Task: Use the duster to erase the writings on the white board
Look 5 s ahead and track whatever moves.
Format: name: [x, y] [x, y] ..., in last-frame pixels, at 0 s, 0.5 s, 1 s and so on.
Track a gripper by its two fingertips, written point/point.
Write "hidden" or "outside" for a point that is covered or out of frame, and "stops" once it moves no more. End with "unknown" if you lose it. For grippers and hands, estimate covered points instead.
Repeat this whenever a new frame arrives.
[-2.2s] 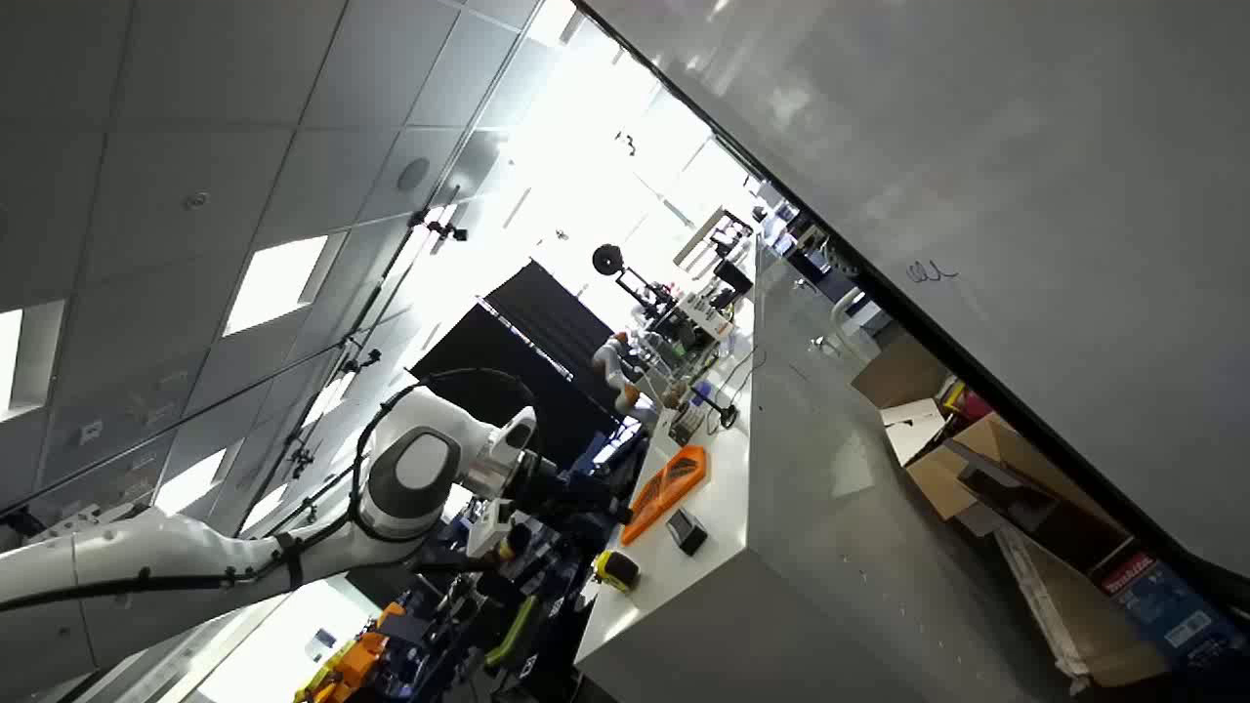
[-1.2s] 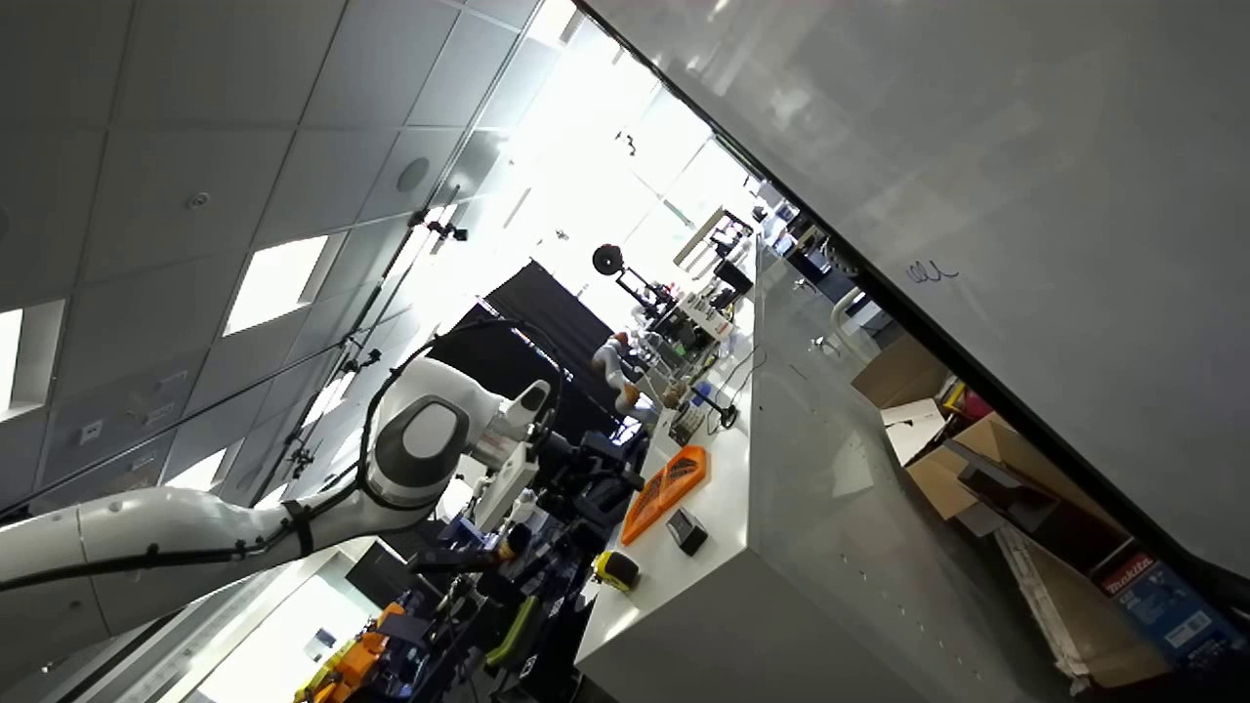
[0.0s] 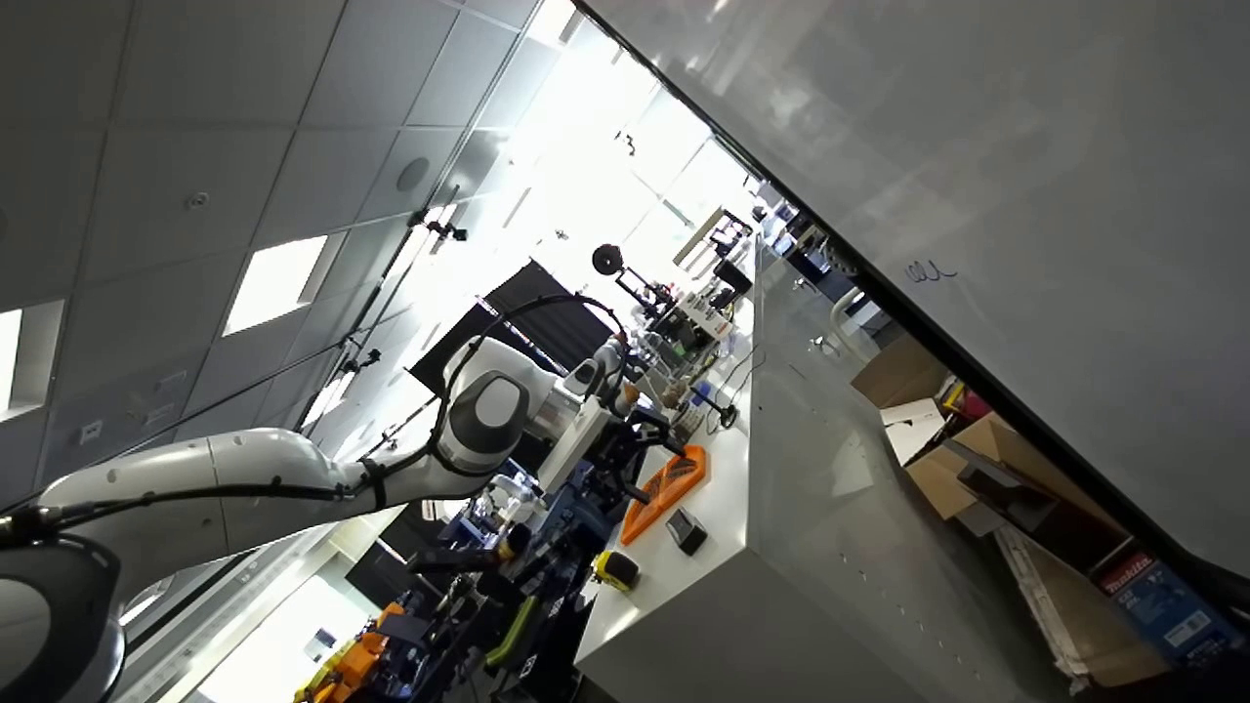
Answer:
black whiteboard duster: [685, 531] [685, 531] [685, 531] [685, 531] [685, 531] [687, 529] [684, 514] [667, 485] [658, 472] [658, 467] [660, 452]
gripper: [683, 453]/[651, 497] [674, 467]/[645, 508] [685, 471]/[655, 509] [687, 486]/[659, 524] [692, 495]/[666, 534] [700, 505]/[678, 537] [696, 505]/[682, 528] [677, 463]/[666, 488] [670, 455]/[660, 485] [669, 435]/[664, 476] [671, 438]/[666, 479]

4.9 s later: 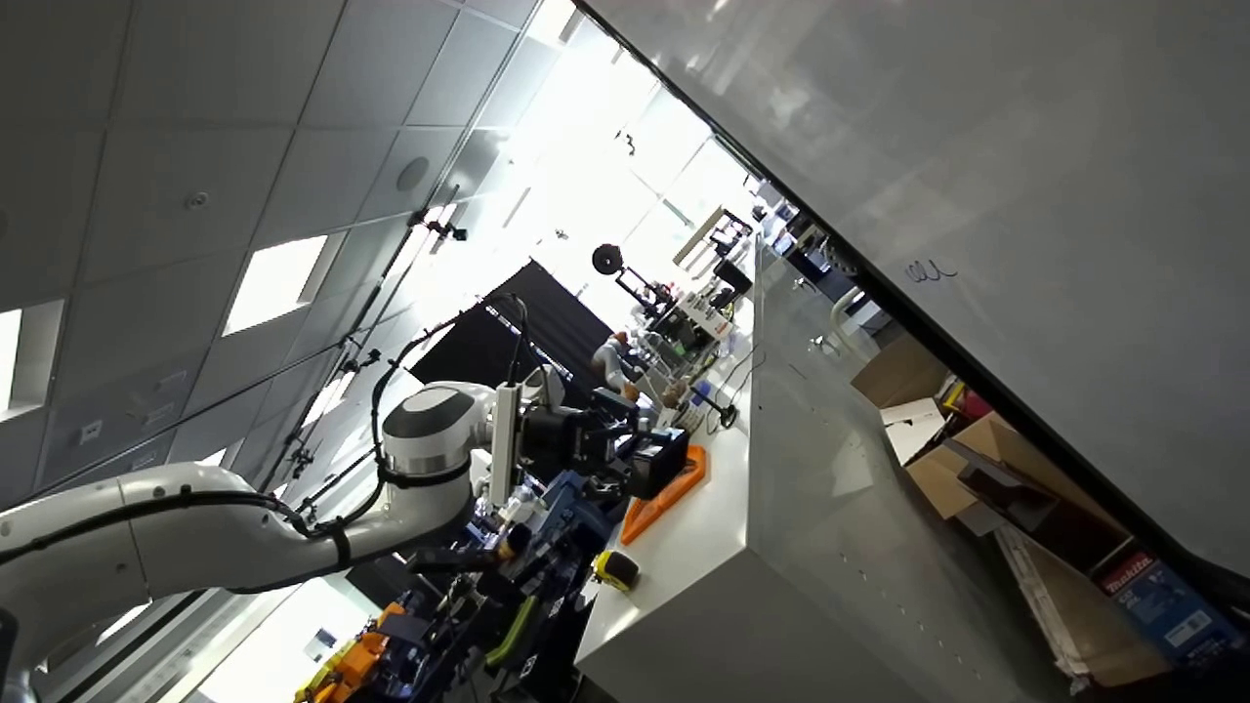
black whiteboard duster: [658, 461] [668, 410] [683, 351] [696, 332] [717, 308] [729, 285] [732, 264] [764, 241] [839, 245] [857, 241] [865, 239]
gripper: [670, 439]/[665, 479] [676, 383]/[680, 428] [688, 317]/[704, 360] [691, 318]/[712, 363] [703, 294]/[728, 334] [727, 278]/[761, 314] [723, 272]/[757, 308] [738, 225]/[781, 258] [815, 226]/[857, 264] [835, 221]/[872, 258] [830, 224]/[859, 262]

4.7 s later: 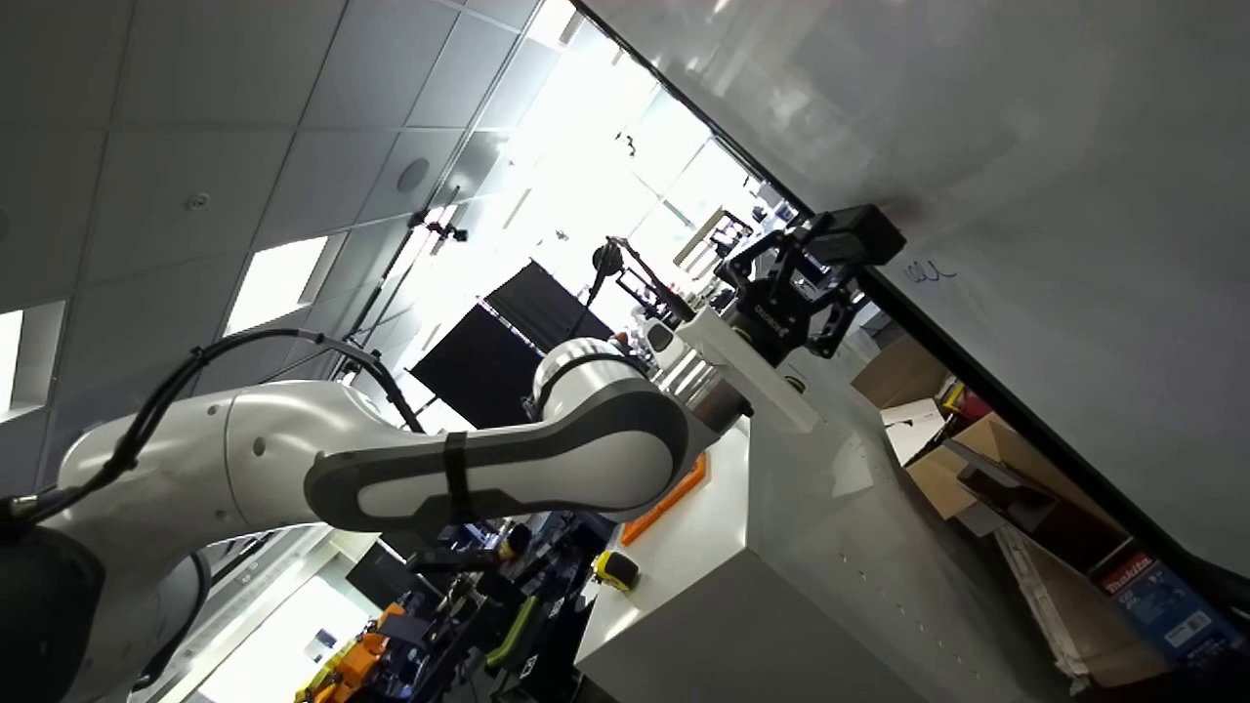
black whiteboard duster: [855, 238] [870, 240] [920, 254] [942, 267] [967, 297] [959, 292] [938, 273] [917, 253] [924, 259] [933, 267] [951, 338]
gripper: [829, 221]/[863, 257] [841, 224]/[868, 262] [898, 228]/[925, 272] [915, 243]/[941, 286] [947, 275]/[969, 319] [958, 284]/[981, 328] [933, 267]/[959, 310] [894, 235]/[924, 274] [896, 231]/[928, 270] [913, 246]/[943, 285] [936, 317]/[961, 355]

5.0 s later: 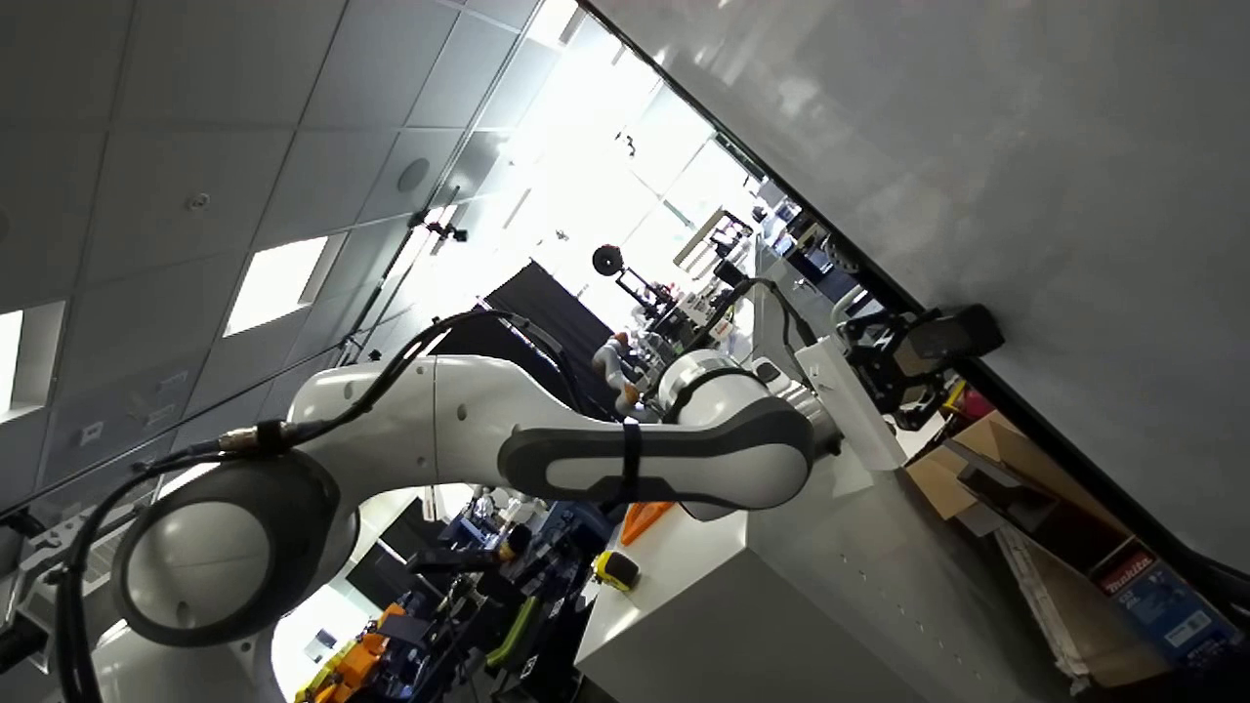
black whiteboard duster: [951, 338] [866, 366] [774, 399] [722, 435] [714, 454] [693, 446] [650, 471] [657, 515] [674, 540] stops
gripper: [936, 317]/[961, 355] [875, 340]/[894, 375] [758, 387]/[767, 419] [716, 419]/[716, 450] [711, 439]/[707, 469] [692, 428]/[689, 457] [638, 449]/[632, 475] [653, 498]/[643, 524] [668, 519]/[653, 552] [667, 514]/[649, 561] [641, 510]/[627, 559]

